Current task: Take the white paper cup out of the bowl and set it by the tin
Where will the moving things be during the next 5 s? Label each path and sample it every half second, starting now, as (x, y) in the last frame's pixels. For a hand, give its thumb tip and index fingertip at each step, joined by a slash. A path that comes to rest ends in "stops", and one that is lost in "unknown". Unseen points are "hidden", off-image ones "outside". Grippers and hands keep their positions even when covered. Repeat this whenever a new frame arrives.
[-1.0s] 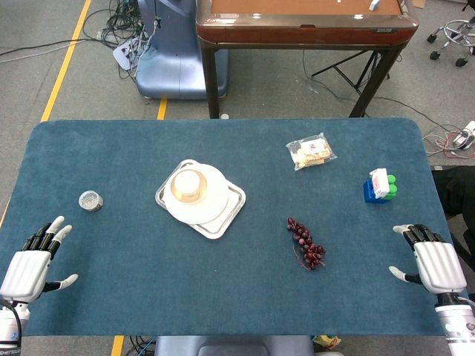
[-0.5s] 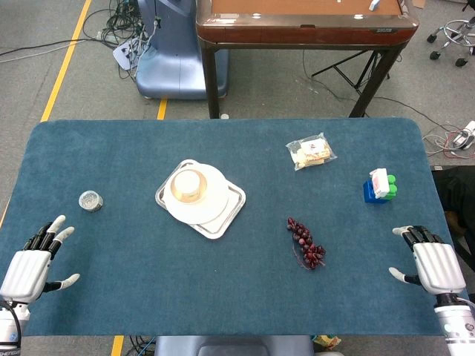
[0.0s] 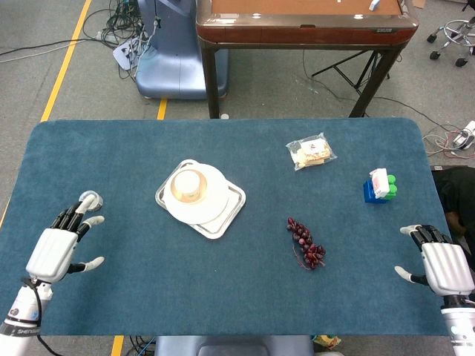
left robot hand: (103, 259)/(103, 219) (132, 231)/(135, 196) (156, 212)/(158, 185) (172, 203)/(173, 180) (178, 200)/(179, 180) (187, 201)/(187, 183) (188, 201)/(188, 184) (186, 200)/(184, 186) (185, 196)/(183, 188) stops
right robot hand: (396, 268)/(401, 231) (394, 266)/(399, 229) (396, 264)/(402, 227) (399, 263)/(405, 225) (400, 263)/(405, 225) (401, 262)/(407, 225) stops

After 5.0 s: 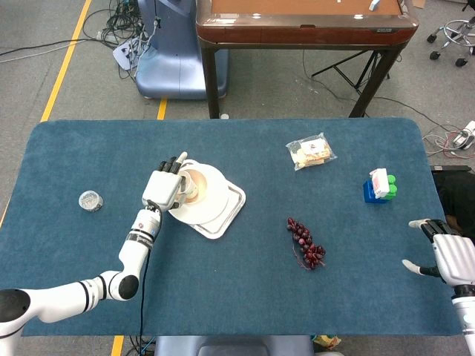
white paper cup: (183, 185) (176, 174) (141, 170) (121, 181) (113, 191) (109, 197) stops
left robot hand: (185, 196)/(183, 189) (178, 187)/(175, 182) (142, 183)/(140, 177) (124, 192)/(122, 186) (116, 202)/(114, 195) (113, 208)/(111, 200) (113, 208)/(112, 198) (106, 210)/(107, 181) (89, 225)/(91, 189) (67, 260)/(65, 222) (60, 268)/(57, 231)

